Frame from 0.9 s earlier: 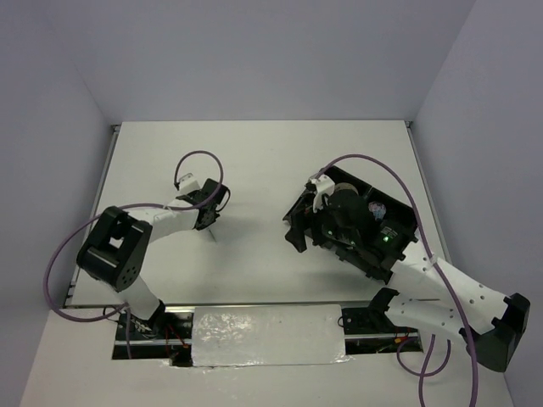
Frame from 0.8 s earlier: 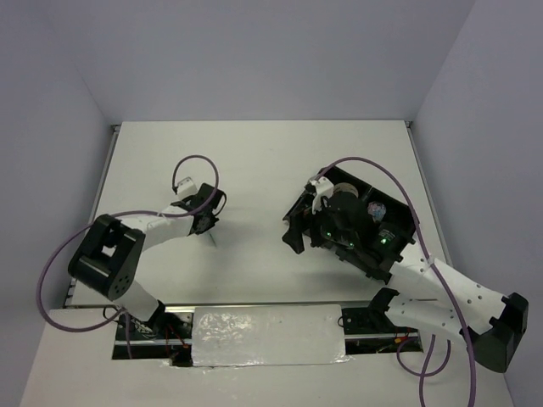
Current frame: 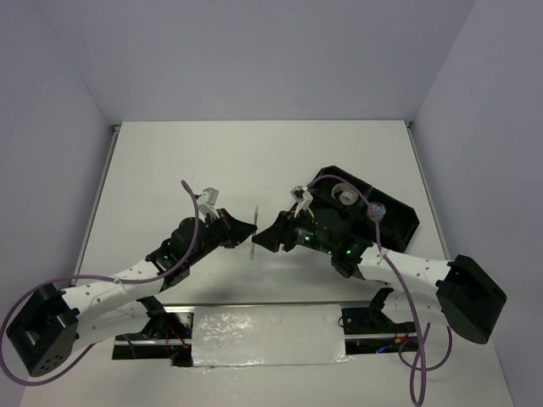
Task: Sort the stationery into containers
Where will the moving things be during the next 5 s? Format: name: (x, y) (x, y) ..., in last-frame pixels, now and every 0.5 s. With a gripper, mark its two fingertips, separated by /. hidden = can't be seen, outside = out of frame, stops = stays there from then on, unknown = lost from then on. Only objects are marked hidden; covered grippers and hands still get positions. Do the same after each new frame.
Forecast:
slim grey-white pen: (254, 232) (256, 227) (283, 216) (328, 208) (326, 212) (320, 209) (315, 214) stops
robot's left gripper: (255, 226)/(255, 226) (254, 222)/(255, 222) (228, 209)/(249, 202) (190, 220)/(219, 217) (175, 228)/(205, 230) (173, 229)/(203, 231) (172, 228)/(202, 230) (142, 221)/(177, 213) (108, 229)/(141, 215) (116, 229)/(149, 217) (121, 229)/(154, 217)
robot's right gripper: (253, 237)/(263, 234) (249, 241)/(251, 240) (272, 215)/(274, 215) (334, 214)/(336, 214) (332, 221)/(334, 220) (325, 217)/(329, 215) (312, 219)/(332, 211) (340, 202)/(371, 195) (373, 223)/(407, 223) (381, 225)/(415, 226) (381, 225)/(415, 226)

